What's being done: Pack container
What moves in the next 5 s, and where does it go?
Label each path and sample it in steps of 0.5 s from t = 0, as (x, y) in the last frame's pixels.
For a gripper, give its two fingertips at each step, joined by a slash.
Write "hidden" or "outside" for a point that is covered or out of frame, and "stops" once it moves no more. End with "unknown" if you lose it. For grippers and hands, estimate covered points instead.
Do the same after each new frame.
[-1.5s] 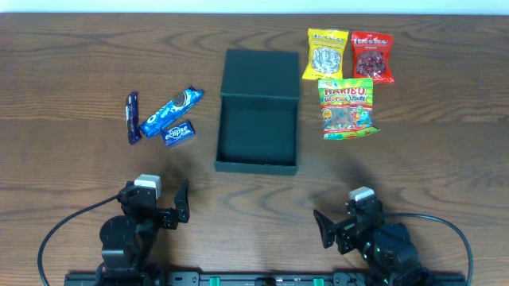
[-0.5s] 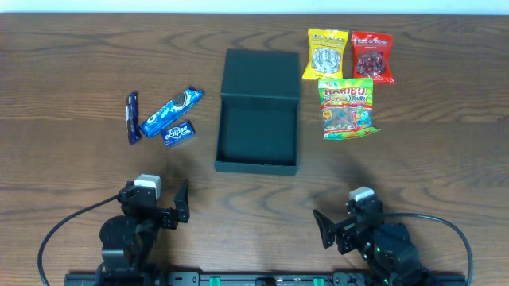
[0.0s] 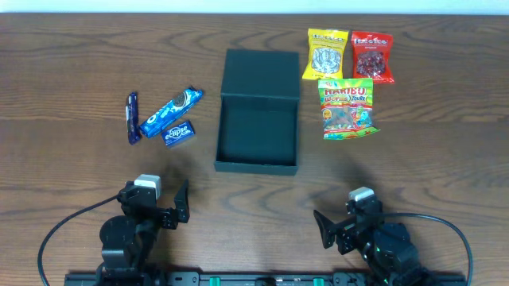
right gripper: (315, 211)/(352, 199) (316, 200)/(349, 193) (317, 190)/(347, 187) (319, 181)/(351, 176) (324, 154)/(366, 149) (328, 127)/(370, 124) (336, 116)/(376, 116) (338, 115)/(376, 116) (341, 116)/(370, 117) (344, 117)/(364, 118) (343, 115)/(357, 114)

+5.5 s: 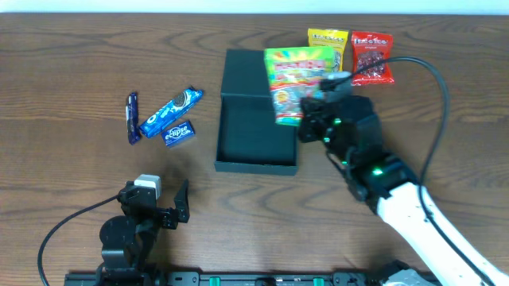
green Haribo candy bag: (301, 86) (258, 98) (242, 130) (249, 131) (256, 134) (260, 141) stops
left gripper: (146, 176)/(187, 180) (146, 176)/(187, 180) (146, 176)/(187, 180) (146, 176)/(187, 180) (146, 176)/(187, 180) (146, 176)/(187, 180) (146, 176)/(187, 180) (146, 176)/(187, 180) (152, 173)/(192, 181) (151, 157)/(192, 166) (138, 123)/(182, 131)
right gripper: (305, 103)/(318, 101) (268, 116)/(279, 111) (254, 141)/(259, 131) (265, 141)/(268, 132) (273, 144)/(276, 131) (268, 157)/(281, 125) (270, 153)/(297, 119) (289, 158)/(317, 127) (308, 170)/(342, 146) (320, 185)/(358, 165) (322, 189)/(360, 170)

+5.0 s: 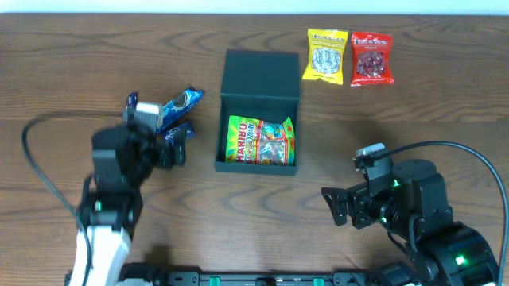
blue Oreo pack: (171, 112) (171, 112) (171, 112) (171, 100) (170, 89) (170, 77) (238, 94) (257, 111) (263, 115) stops
left gripper: (138, 123)/(182, 131) (151, 87)/(187, 102) (161, 98)/(189, 118) (162, 90)/(185, 106) (163, 82)/(181, 94) (165, 73)/(177, 83) (231, 86)/(236, 103) (250, 104)/(253, 121) (254, 107)/(256, 124) (255, 97)/(267, 122) (170, 50)/(212, 72)

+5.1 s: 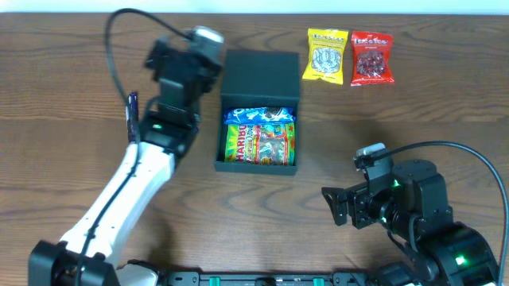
red candy bag: (372, 58) (372, 58) (372, 58) (372, 58) (372, 58) (372, 58) (372, 58) (372, 58) (374, 56) (366, 68) (359, 68)
left gripper: (159, 44)/(204, 65) (88, 79)/(146, 80) (85, 88)/(138, 88) (98, 89)/(146, 92) (105, 93)/(150, 96) (110, 95)/(153, 98) stops
right gripper: (322, 189)/(360, 170) (322, 189)/(360, 170) (323, 187)/(360, 168) (326, 163)/(365, 148) (333, 122)/(372, 113) (341, 89)/(380, 86) (352, 74)/(390, 77) (363, 58)/(400, 68) (366, 62)/(384, 67) (361, 69)/(375, 72) (355, 69)/(370, 70)

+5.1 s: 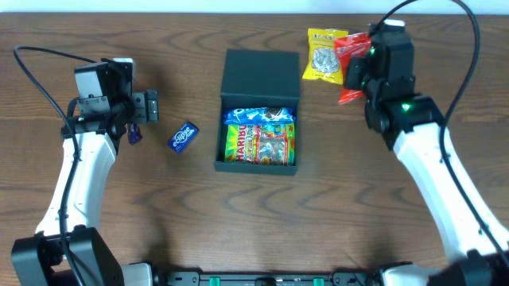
red candy bag: (357, 68) (313, 104) (268, 141) (272, 143) (272, 141) (274, 143) (276, 145) (275, 144) stops
right gripper: (353, 69)/(368, 70) (308, 103)/(322, 101) (263, 137)/(277, 132) (267, 135)/(281, 130) (267, 137)/(282, 132) (267, 148)/(283, 144) (270, 153)/(286, 148) (272, 157)/(289, 152) (272, 157)/(292, 152) (284, 127)/(311, 122) (312, 76)/(353, 80)

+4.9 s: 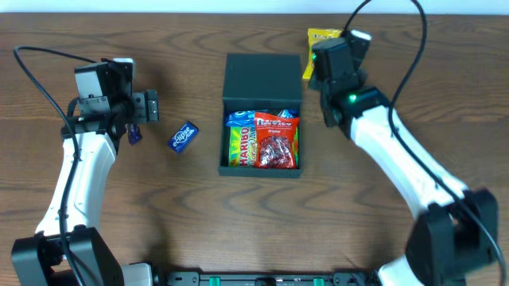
yellow candy bag: (325, 56) (325, 56) (329, 53) (334, 43) (338, 33) (284, 88) (252, 125) (245, 136) stops
right gripper: (313, 78)/(353, 82) (307, 69)/(351, 75) (316, 71)/(342, 75) (320, 65)/(344, 66) (324, 58)/(347, 58) (277, 108)/(294, 104) (244, 142)/(258, 136) (235, 149)/(250, 142) (234, 149)/(250, 143) (236, 150)/(252, 144) (237, 153)/(254, 146)

